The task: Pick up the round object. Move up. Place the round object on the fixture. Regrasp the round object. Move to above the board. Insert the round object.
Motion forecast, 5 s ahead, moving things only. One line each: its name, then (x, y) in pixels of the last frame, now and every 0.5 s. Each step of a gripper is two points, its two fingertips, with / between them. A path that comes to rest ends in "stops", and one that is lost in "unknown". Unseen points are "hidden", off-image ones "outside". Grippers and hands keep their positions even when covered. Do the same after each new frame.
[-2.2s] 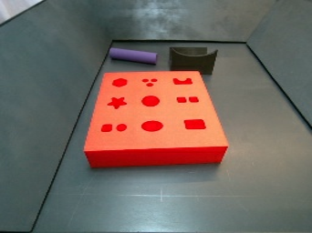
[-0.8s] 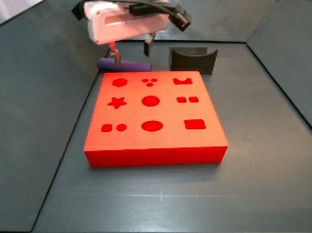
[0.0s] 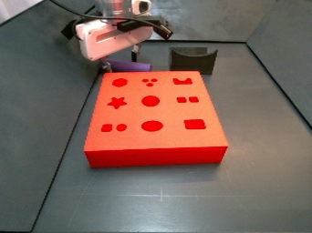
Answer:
purple cylinder: (125, 66) (124, 68) (124, 67) (125, 65) (125, 55) (124, 42) (122, 21) (124, 6) (136, 2) (147, 3) (160, 3)
gripper: (135, 65)/(113, 76) (129, 70)/(119, 74) (127, 69)/(117, 74) (128, 68)/(118, 73) (128, 56)/(117, 61) (127, 43)/(116, 48) (125, 25)/(114, 28) (126, 5)/(113, 8) (142, 2)/(127, 4) (157, 1)/(140, 1) (171, 2)/(155, 2)

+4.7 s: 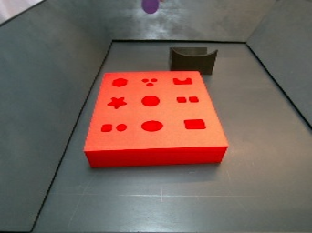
purple cylinder: (151, 3) (166, 2) (177, 2) (187, 3) (196, 8) (196, 26) (196, 44) (196, 48) stops
gripper: (162, 1)/(146, 1) (176, 3)/(161, 4) (188, 5)/(173, 7) (198, 5)/(183, 6) (206, 9)/(191, 10) (203, 36)/(189, 36) (201, 56)/(188, 56) (212, 50)/(183, 49) (217, 29)/(185, 29) (227, 6)/(191, 3) outside

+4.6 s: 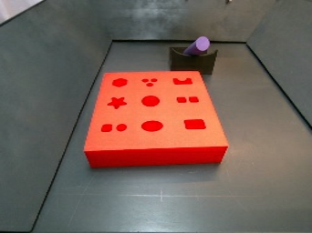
purple cylinder: (195, 49) (195, 49) (195, 49) (195, 49) (195, 49) (195, 49) (195, 49) (195, 49) (196, 44) (197, 37) (196, 22)
gripper: outside outside outside outside outside outside outside (217, 19)/(184, 17) (213, 41)/(182, 40) (206, 41)/(192, 40) (211, 15)/(197, 13)

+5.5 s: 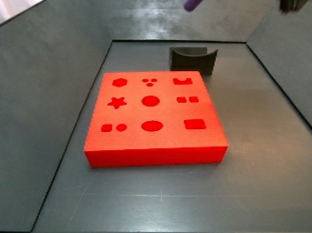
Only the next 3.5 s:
purple cylinder: (195, 1) hidden hidden (147, 3) (143, 6) (147, 12) (152, 31) (156, 52)
gripper: outside outside outside outside outside outside (166, 8)/(142, 6) (172, 43)/(150, 41)

